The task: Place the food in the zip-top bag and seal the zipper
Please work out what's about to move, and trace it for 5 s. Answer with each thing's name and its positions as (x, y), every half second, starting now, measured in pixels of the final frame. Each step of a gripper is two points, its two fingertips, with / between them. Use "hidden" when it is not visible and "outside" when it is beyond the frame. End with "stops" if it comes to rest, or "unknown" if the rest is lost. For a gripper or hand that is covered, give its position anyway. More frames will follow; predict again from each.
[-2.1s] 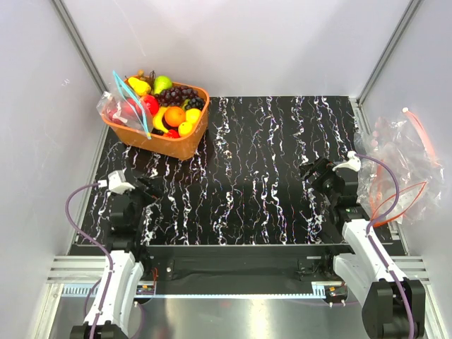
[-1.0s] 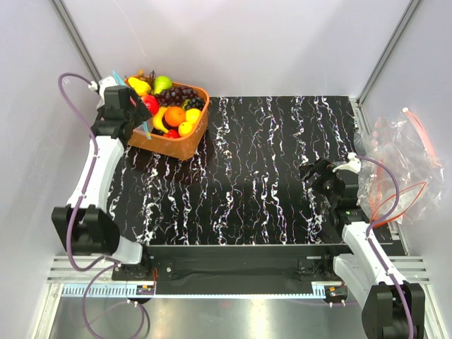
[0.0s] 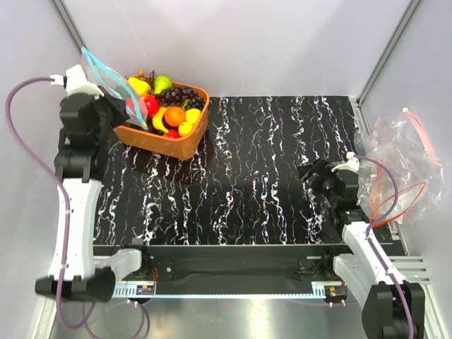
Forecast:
clear zip-top bag with blue zipper: (115, 90) (208, 127) (269, 159) (272, 169) (273, 168) (273, 167) (273, 168) (274, 168) (279, 166) (274, 167) (273, 168)
robot's left gripper: (124, 101)/(124, 101) (216, 131)/(216, 131) (261, 165)/(261, 165) (261, 177)/(261, 177) (266, 177)/(266, 177) (269, 176)/(269, 176) (270, 177)/(270, 177) (270, 177)/(270, 177) (259, 175)/(259, 175) (249, 171)/(259, 174) (256, 158)/(268, 162)
robot's right gripper: (299, 167)/(316, 176) (297, 167)/(313, 173) (299, 166)/(314, 171) (288, 171)/(296, 173) (282, 169)/(289, 170) (278, 173)/(284, 174) (279, 170)/(284, 170) (282, 171)/(283, 171) (289, 165)/(289, 165) (286, 168)/(286, 168) (283, 166)/(283, 166)

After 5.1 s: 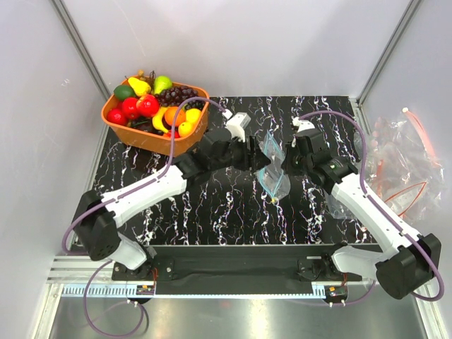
clear zip-top bag with blue zipper: (273, 168) (275, 168) (272, 172) (271, 175) (264, 179) (259, 176) (259, 175) (264, 175) stops
robot's left gripper: (258, 158)/(270, 161) (269, 157)/(284, 157) (279, 158)/(282, 157) (268, 163)/(268, 163) (252, 171)/(252, 171) (248, 166)/(248, 166) (248, 166)/(248, 166) (244, 164)/(246, 163) (241, 168)/(245, 166) (236, 173)/(241, 171) (238, 177)/(243, 175)
robot's right gripper: (283, 166)/(283, 166) (283, 164)/(283, 164) (279, 169)/(279, 169) (271, 173)/(282, 172) (277, 173)/(291, 174) (274, 174)/(286, 177) (275, 170)/(275, 170) (281, 170)/(281, 170) stops

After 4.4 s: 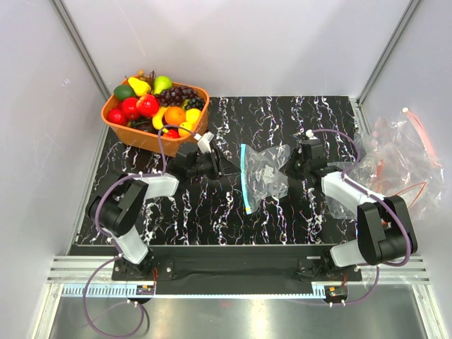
clear zip-top bag with blue zipper: (263, 176) (264, 176) (264, 175) (266, 173) (267, 171) (267, 170) (266, 170) (268, 172) (270, 174) (273, 176) (277, 177)
robot's left gripper: (235, 172)/(240, 170) (238, 177)/(242, 175) (244, 174)/(247, 173) (248, 170)/(248, 170) (244, 167)/(244, 167) (250, 168)/(250, 168) (257, 164)/(257, 164) (260, 168)/(260, 168) (264, 171)/(264, 171) (268, 169)/(271, 170) (249, 158)/(261, 161)
robot's right gripper: (282, 170)/(282, 170) (281, 170)/(281, 170) (281, 170)/(281, 170) (283, 170)/(283, 170) (290, 174)/(290, 174) (286, 159)/(294, 162) (267, 155)/(273, 157) (259, 159)/(267, 162) (263, 160)/(271, 162) (271, 161)/(271, 161) (275, 162)/(275, 162)

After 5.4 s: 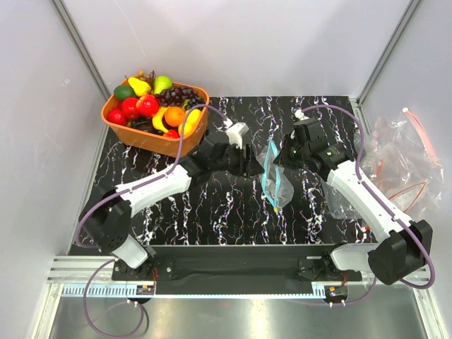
clear zip-top bag with blue zipper: (275, 177) (275, 177) (268, 168) (268, 167) (269, 167) (276, 163) (291, 164) (290, 171) (288, 174) (287, 172) (290, 176)
robot's left gripper: (253, 168)/(264, 171) (266, 172)/(266, 172) (268, 164)/(268, 164) (266, 163)/(266, 163) (264, 164)/(264, 164) (260, 165)/(260, 165) (268, 160)/(268, 160) (267, 170)/(267, 170) (267, 170)/(267, 170) (260, 165)/(263, 166) (244, 152)/(264, 157)
robot's right gripper: (276, 162)/(276, 162) (272, 161)/(280, 163) (271, 167)/(282, 168) (276, 171)/(285, 171) (287, 171)/(287, 171) (305, 164)/(305, 164) (327, 154)/(327, 154) (308, 163)/(311, 162) (300, 164)/(304, 164) (306, 163)/(306, 163) (304, 166)/(304, 166)

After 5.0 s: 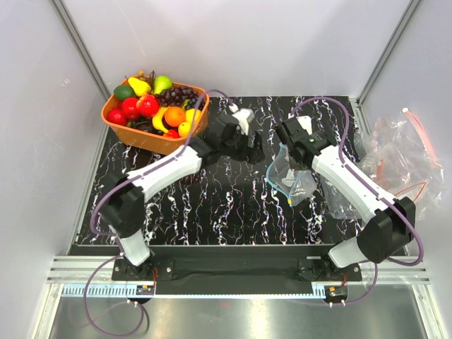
clear zip-top bag with blue zipper: (290, 176) (290, 176) (288, 174) (289, 174) (288, 174) (287, 174) (288, 174) (287, 174) (283, 172) stops
orange fruit: (174, 117) hidden hidden hidden hidden hidden (176, 119) hidden (215, 118) (265, 153) (275, 171)
robot's left gripper: (244, 152)/(264, 157) (179, 127)/(203, 124) (168, 131)/(190, 127) (179, 128)/(190, 126) (174, 123)/(183, 121) (168, 124)/(191, 121) (163, 122)/(184, 119) (167, 123)/(184, 120) (208, 126)/(223, 126) (257, 157)/(270, 160) (265, 173)/(279, 177)
robot's right gripper: (304, 166)/(304, 166) (303, 166)/(303, 166) (302, 164)/(302, 164) (300, 165)/(300, 165) (299, 164)/(299, 164) (297, 165)/(297, 165) (297, 164)/(297, 164) (297, 164)/(297, 164) (293, 162)/(293, 162) (288, 162)/(288, 162) (288, 161)/(288, 161)

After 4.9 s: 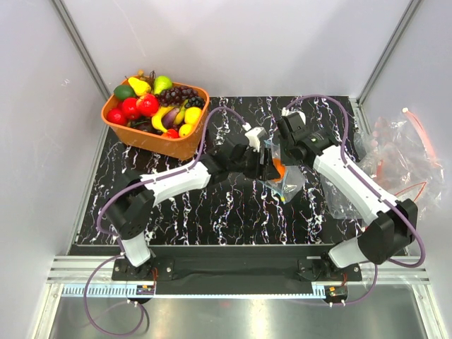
clear zip-top bag with blue zipper: (283, 173) (280, 173) (279, 174) (274, 168) (271, 157) (255, 154) (268, 161) (281, 163) (291, 173) (291, 173) (291, 167)
orange fruit: (275, 169) (276, 175) (276, 177) (268, 172) (262, 163) (247, 156) (269, 169) (288, 165) (304, 181) (306, 180) (286, 166)
robot's left gripper: (266, 172)/(279, 175) (260, 169)/(279, 174) (242, 159)/(262, 163) (258, 170)/(258, 170) (254, 147)/(254, 147) (252, 147)/(252, 147) (253, 155)/(253, 155) (252, 152)/(253, 153) (239, 151)/(260, 157) (164, 119)/(188, 113) (131, 116)/(154, 105)
robot's right gripper: (288, 161)/(288, 161) (289, 161)/(289, 161) (290, 162)/(290, 162) (291, 160)/(291, 160) (290, 156)/(290, 156) (288, 153)/(288, 153) (293, 147)/(293, 147) (296, 149)/(296, 149) (297, 157)/(297, 157) stops

